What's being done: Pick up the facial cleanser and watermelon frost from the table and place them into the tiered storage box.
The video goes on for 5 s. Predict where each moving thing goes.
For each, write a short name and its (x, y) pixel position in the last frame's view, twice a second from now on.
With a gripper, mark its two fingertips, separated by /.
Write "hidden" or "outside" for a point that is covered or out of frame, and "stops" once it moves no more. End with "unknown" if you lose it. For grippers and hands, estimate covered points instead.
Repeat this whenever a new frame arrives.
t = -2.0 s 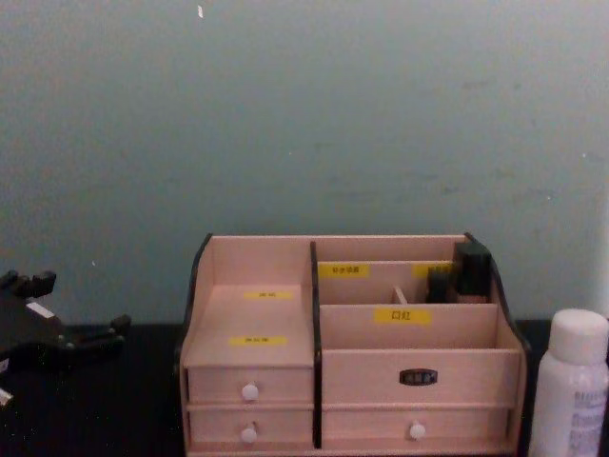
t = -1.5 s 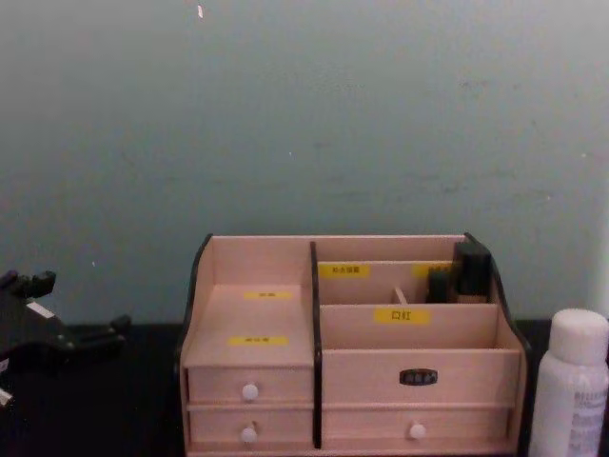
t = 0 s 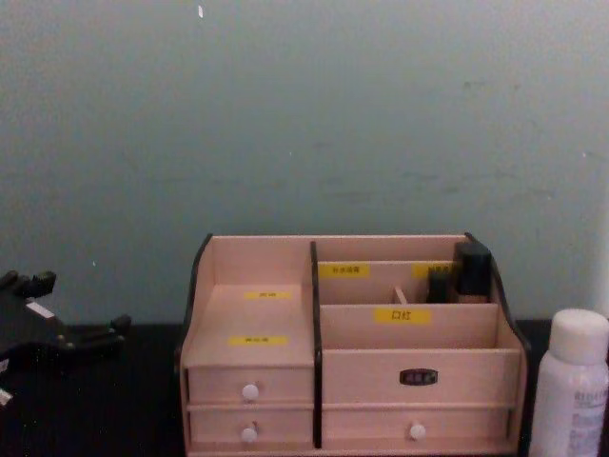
white spray bottle: (568, 409) (568, 409) (568, 409) (568, 409) (568, 409) (568, 409) (568, 409) (567, 410) (565, 410) (573, 399) (563, 352)
robot's right gripper: (594, 331)/outside outside outside outside (592, 432)/outside (553, 412)/(607, 375) (540, 403)/(595, 368) (541, 402)/(594, 368) (551, 395)/(583, 374) (554, 391)/(586, 371) (579, 327)/outside

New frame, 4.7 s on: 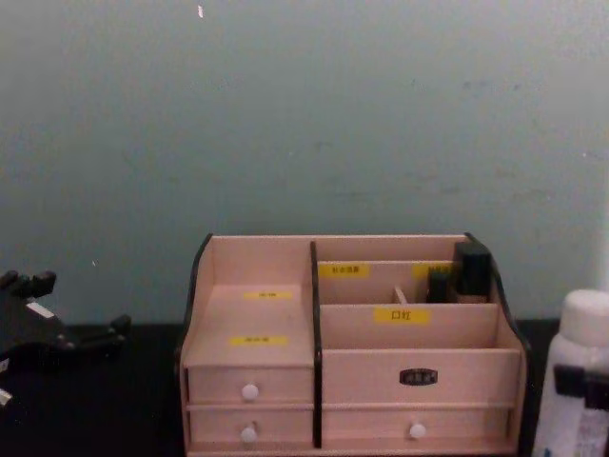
white spray bottle: (576, 394) (555, 324) (535, 253) (466, 222) (412, 206) (388, 207) (378, 210) (375, 219) (374, 234) (379, 252) (379, 264)
robot's right gripper: (564, 375)/(596, 355) (577, 294)/(607, 276) (517, 227)/(549, 216) (442, 183)/(474, 176) (397, 187)/(429, 181) (372, 185)/(404, 179) (363, 192)/(395, 185) (360, 199)/(392, 192) (357, 215)/(390, 207) (363, 233)/(395, 224) (363, 246)/(395, 236)

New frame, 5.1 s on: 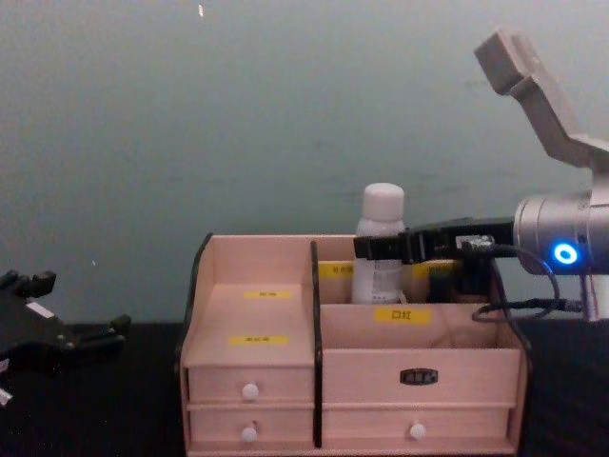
white spray bottle: (379, 267) (376, 271) (373, 275) stops
robot's right gripper: (363, 247)/(395, 238) (362, 255)/(394, 245) (358, 256)/(397, 244) (352, 258)/(405, 241) (362, 252)/(415, 235) (418, 277)/(468, 254) (464, 357)/(509, 321) (476, 437)/(520, 391) outside/(515, 429) outside/(517, 429) outside/(522, 431)

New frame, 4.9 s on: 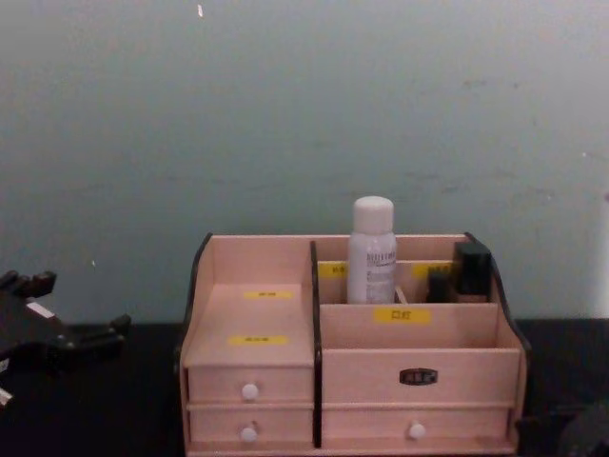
clear jar with blue lid: hidden hidden hidden hidden hidden hidden hidden hidden (460, 438) (386, 355) (331, 305)
robot's right gripper: outside/(522, 429) outside/(525, 436) outside/(529, 444) outside/(530, 453) outside/(530, 455) outside outside outside/(515, 448) (430, 429)/(460, 390) (352, 332)/(387, 302) (290, 263)/(330, 243)

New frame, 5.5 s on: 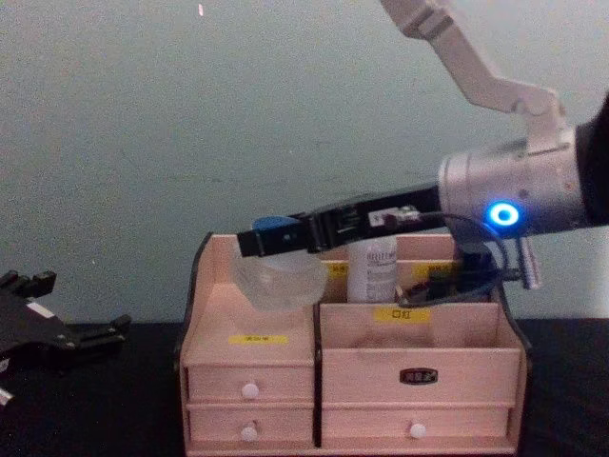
clear jar with blue lid: (280, 265) (262, 276) (266, 293) (266, 295) (265, 298) stops
robot's right gripper: (247, 245)/(288, 227) (229, 258)/(270, 241) (234, 277)/(274, 258) (234, 277)/(274, 258) (227, 281)/(282, 255) (232, 260)/(287, 238) (291, 174)/(350, 162) (428, 165)/(493, 158) (515, 197)/(590, 187) (540, 250)/outside (535, 277)/outside

